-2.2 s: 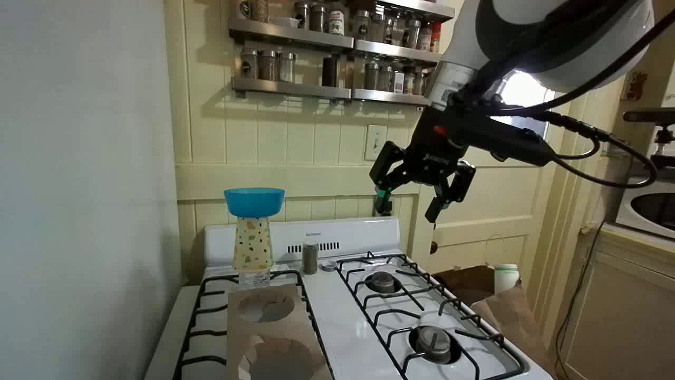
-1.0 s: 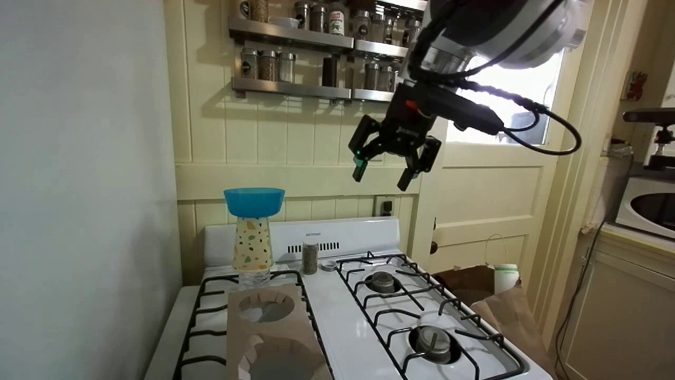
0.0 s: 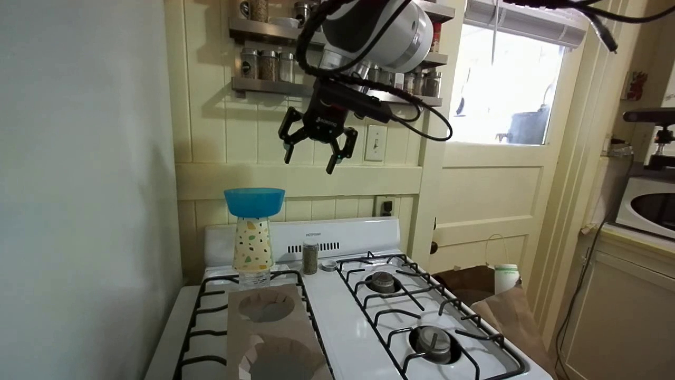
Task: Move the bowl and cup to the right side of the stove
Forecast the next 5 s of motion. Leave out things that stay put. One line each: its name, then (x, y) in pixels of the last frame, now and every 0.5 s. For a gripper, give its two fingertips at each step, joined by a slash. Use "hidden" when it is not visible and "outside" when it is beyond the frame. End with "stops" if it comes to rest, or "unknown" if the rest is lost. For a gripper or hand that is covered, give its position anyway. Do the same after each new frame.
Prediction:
blue plastic bowl: (254, 203) (254, 203) (254, 203) (254, 202) (254, 192) (290, 178) (338, 203) (386, 227) (395, 241) (384, 249) (381, 258)
gripper: (327, 172)/(289, 163) (323, 190)/(284, 180) (305, 196)/(266, 185) (288, 204)/(267, 198) (277, 195)/(275, 194) (320, 180)/(318, 179) (387, 226)/(386, 226) (428, 253)/(427, 252) (399, 247)/(398, 246) (399, 257)/(398, 256) (401, 265)/(391, 259)

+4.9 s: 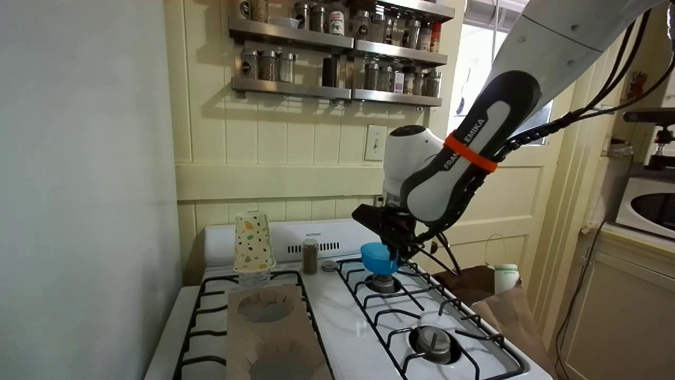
speckled paper cup: (253, 242) (253, 242) (253, 242) (253, 242) (253, 242) (253, 242) (253, 242) (253, 242) (253, 242) (253, 240) (253, 210)
gripper: (399, 264)/(393, 259) (405, 253)/(384, 239) (380, 201)/(347, 184) (351, 185)/(313, 167) (346, 186)/(309, 169) (284, 206)/(244, 190) (271, 218)/(229, 208) (273, 212)/(230, 205) (278, 219)/(237, 217) (266, 224)/(239, 224) (265, 195)/(237, 194)

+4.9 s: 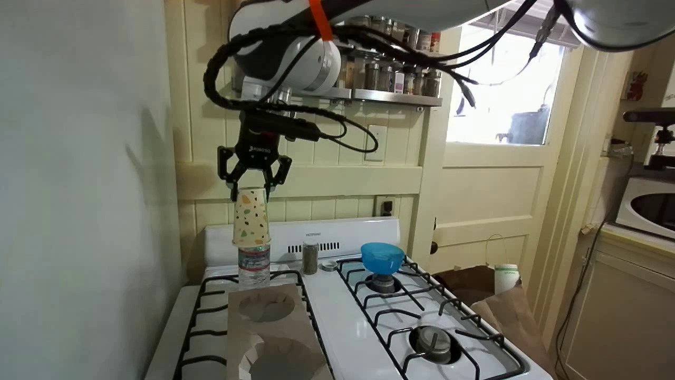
speckled paper cup: (251, 217) (268, 169) (302, 169) (244, 178) (291, 200) (380, 192) (390, 200) (400, 208) (397, 216) (394, 221) (387, 229)
clear plastic water bottle: (254, 257) (254, 257) (254, 257) (256, 257) (274, 261) (282, 264) stops
gripper: (263, 202)/(236, 201) (283, 152)/(255, 147) (315, 159)/(292, 151) (256, 171)/(231, 154) (313, 195)/(291, 180) (398, 185)/(377, 171) (409, 182)/(388, 168) (430, 204)/(409, 191) (403, 209)/(383, 199) (407, 212)/(387, 204) (398, 222)/(377, 214)

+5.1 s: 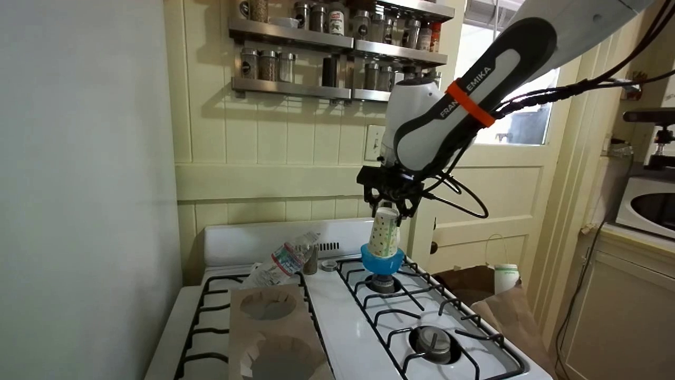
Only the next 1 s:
speckled paper cup: (385, 231) (384, 246) (384, 247)
gripper: (397, 224)/(375, 216) (397, 224)/(366, 214) (360, 212)/(326, 199)

